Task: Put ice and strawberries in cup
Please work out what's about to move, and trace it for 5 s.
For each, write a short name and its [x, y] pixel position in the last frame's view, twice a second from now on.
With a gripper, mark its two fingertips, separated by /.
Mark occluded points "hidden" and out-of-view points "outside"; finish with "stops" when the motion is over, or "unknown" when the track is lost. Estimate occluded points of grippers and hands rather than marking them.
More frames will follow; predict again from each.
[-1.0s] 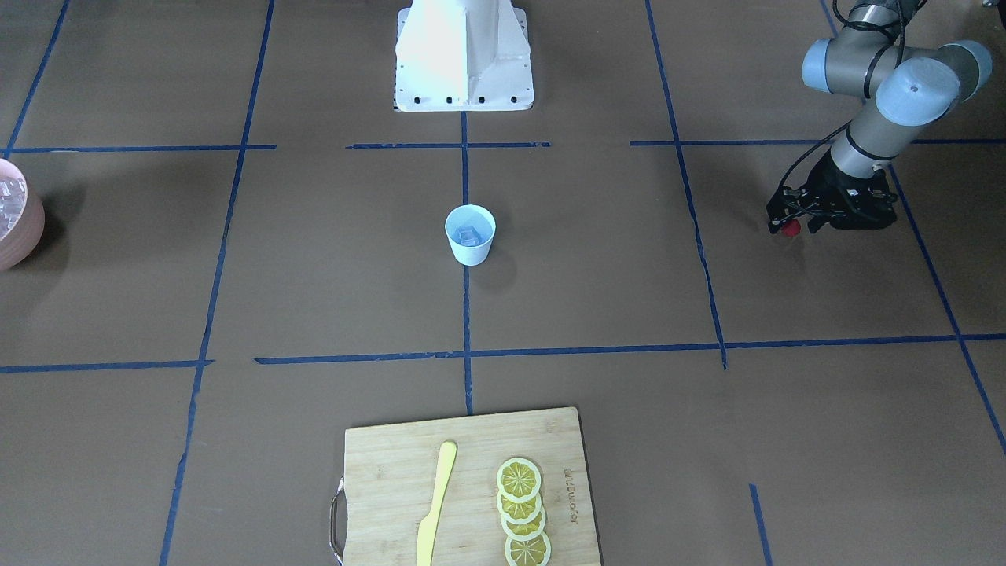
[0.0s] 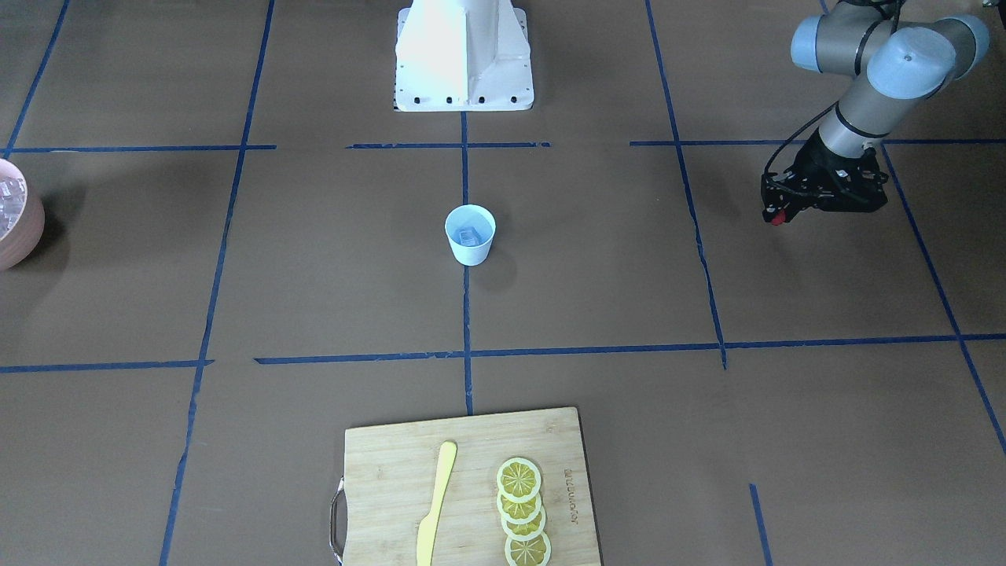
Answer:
red strawberry: [777, 217] [695, 194] [605, 203] [514, 215] [495, 228] [479, 241] stops
robot's left gripper: [780, 217]/[764, 217] [710, 196]/[692, 198] [565, 194]/[547, 199] [501, 224]/[484, 231] [483, 217]/[465, 224] [497, 205]/[447, 221] [568, 193]/[512, 200] [747, 172]/[683, 166] [959, 170]/[889, 155] outside outside

